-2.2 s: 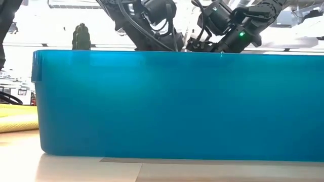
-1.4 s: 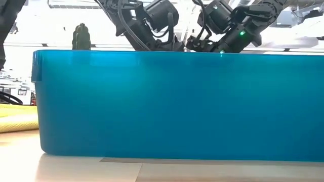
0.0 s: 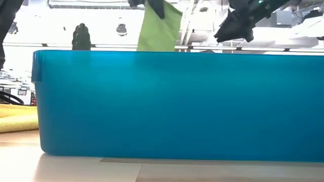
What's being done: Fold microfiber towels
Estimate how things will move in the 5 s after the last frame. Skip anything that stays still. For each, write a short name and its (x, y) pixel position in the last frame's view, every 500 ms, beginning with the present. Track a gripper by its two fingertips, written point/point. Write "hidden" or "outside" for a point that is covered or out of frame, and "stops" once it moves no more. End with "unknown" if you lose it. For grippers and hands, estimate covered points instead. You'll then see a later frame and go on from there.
green microfiber towel: (157, 39) (131, 14) (175, 14) (239, 39) (235, 39) (239, 45) (231, 56) (197, 46) (156, 40) (118, 47) (135, 52)
left gripper: (162, 19)/(164, 17) outside outside outside outside (222, 8)/(225, 5) (210, 22)/(213, 19) outside outside (122, 15)/(124, 13) (140, 14)/(142, 11)
right gripper: (214, 36)/(218, 41) (214, 23)/(216, 29) (219, 8)/(219, 18) (224, 0)/(226, 5) (224, 0)/(227, 0) (225, 0)/(228, 0) (225, 0)/(228, 0) outside outside outside outside

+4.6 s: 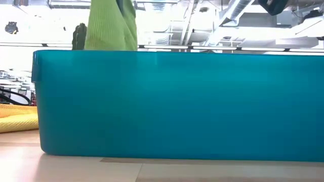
green microfiber towel: (110, 49) (141, 53) (147, 51) (129, 44) (126, 42) (134, 40) (148, 36) (154, 37) (153, 44) (165, 51) (219, 58)
left gripper: (122, 15)/(124, 13) (145, 14)/(147, 11) (151, 14)/(153, 11) (136, 8)/(138, 6) (135, 5)/(137, 2) outside outside outside (167, 8)/(169, 6) (175, 14)/(178, 11) (227, 23)/(233, 16)
right gripper: outside outside (216, 19)/(218, 29) (168, 59)/(181, 67) (144, 66)/(157, 75) (140, 66)/(149, 73) (146, 66)/(151, 71) (154, 71)/(158, 74) (166, 82)/(173, 85) (212, 84)/(226, 88) outside

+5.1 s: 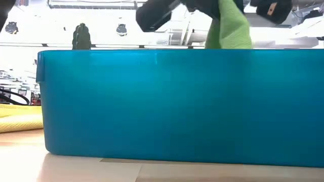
blue plastic bin: (186, 105) (186, 105) (186, 105) (186, 105) (186, 105) (186, 105) (184, 105) (183, 105) (183, 105) (183, 105) (187, 86)
green microfiber towel: (229, 60) (281, 66) (278, 60) (240, 79) (201, 98) (169, 114) (167, 114) (164, 114) (161, 115) (159, 117) (163, 103)
left gripper: (237, 24)/(244, 17) (272, 38)/(278, 32) (265, 28)/(270, 22) (211, 38)/(219, 34) (157, 49)/(167, 46) (112, 59)/(127, 57) (105, 69)/(133, 62) (98, 79)/(138, 68) (98, 66)/(140, 53) (102, 36)/(138, 23) (99, 26)/(131, 14)
right gripper: outside outside outside outside outside (224, 57)/(243, 69) (211, 63)/(233, 77) (198, 69)/(223, 84) (188, 68)/(213, 85) (179, 64)/(204, 82) (178, 53)/(202, 72)

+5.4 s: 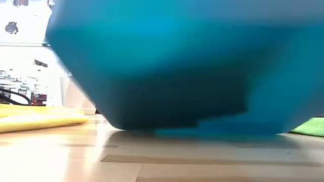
blue plastic bin: (193, 61) (181, 95) (178, 102) (203, 103) (224, 104) (229, 104) (233, 105) (223, 104) (201, 104) (213, 105) (222, 107)
green microfiber towel: (170, 85) (182, 125) (185, 132) (207, 132) (225, 132) (228, 131) (232, 130) (219, 129) (195, 127) (206, 126) (215, 125)
left gripper: (93, 29)/(125, 18) (91, 26)/(118, 16) (90, 22)/(114, 14) (90, 20)/(112, 13) (98, 29)/(121, 23) (122, 54)/(145, 48) (146, 79)/(169, 73) (138, 89)/(158, 84) (109, 88)/(126, 84) (133, 72)/(145, 51) (139, 83)/(151, 74)
right gripper: (180, 40)/(205, 61) (173, 40)/(198, 59) (193, 62)/(216, 74) (220, 88)/(243, 97) (246, 97)/(268, 104) (271, 81)/(291, 88) (296, 65)/(314, 72) (288, 72)/(306, 78) (258, 94)/(279, 98) (267, 112)/(286, 115) (274, 110)/(291, 113)

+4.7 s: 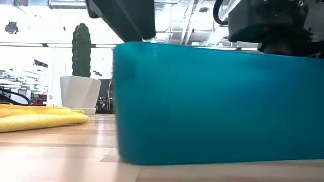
blue plastic bin: (218, 105) (214, 106) (207, 106) (208, 106) (211, 106) (212, 106) (212, 106) (212, 106) (212, 106) (210, 106) (202, 106)
green microfiber towel: (211, 125) (207, 125) (198, 125) (200, 125) (203, 124) (195, 106) (197, 107) (201, 113) (205, 119) (203, 121) (196, 120)
left gripper: (143, 65)/(153, 38) (127, 81)/(141, 74) (119, 52)/(129, 48) (109, 23)/(115, 21) (89, 6)/(95, 5) (86, 5)/(92, 4) (117, 25)/(123, 24) (155, 49)/(162, 48) (177, 74)/(185, 73) (138, 101)/(150, 99) (134, 87)/(145, 86)
right gripper: (271, 120)/(289, 122) (273, 91)/(289, 95) (224, 83)/(244, 88) (193, 96)/(209, 101) (192, 108)/(200, 110) (166, 60)/(173, 64) (174, 53)/(187, 61) (192, 61)/(213, 72) (214, 77)/(240, 88) (244, 113)/(264, 118) (229, 92)/(246, 99)

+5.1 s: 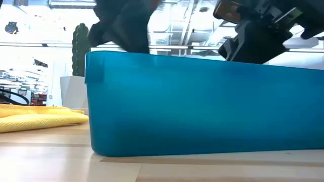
blue plastic bin: (201, 106) (197, 105) (189, 106) stops
orange microfiber towel: hidden hidden hidden hidden hidden hidden hidden hidden (167, 84) (167, 77) (168, 77)
left gripper: (142, 71)/(150, 70) (145, 126)/(157, 124) (143, 87)/(154, 87) (138, 83)/(152, 82) (138, 92)/(155, 89) (141, 105)/(155, 103) (144, 112)/(147, 111) (157, 81)/(159, 80) (169, 46)/(171, 45) (169, 37)/(172, 36) (169, 37)/(172, 36)
right gripper: (216, 74)/(231, 84) (235, 128)/(249, 131) (214, 57)/(218, 60) (203, 69)/(210, 72) (202, 84)/(211, 87) (205, 94)/(216, 97) (204, 94)/(215, 97) (202, 88)/(212, 92) (192, 67)/(199, 72) (175, 58)/(181, 63) (168, 77)/(176, 82)

